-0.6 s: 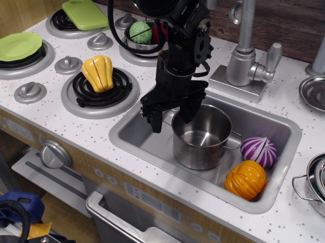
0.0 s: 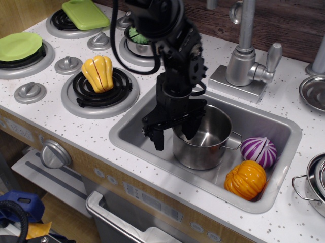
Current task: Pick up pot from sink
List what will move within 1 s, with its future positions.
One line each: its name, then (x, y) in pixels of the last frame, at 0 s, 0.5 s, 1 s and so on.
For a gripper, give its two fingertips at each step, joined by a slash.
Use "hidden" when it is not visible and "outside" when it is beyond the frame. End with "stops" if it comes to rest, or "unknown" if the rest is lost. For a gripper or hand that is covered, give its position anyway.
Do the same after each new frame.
steel pot with two handles: (201, 137) (201, 137) (195, 139)
black robot gripper: (159, 150)/(189, 139) (162, 157)/(186, 142) (170, 153)/(178, 145)

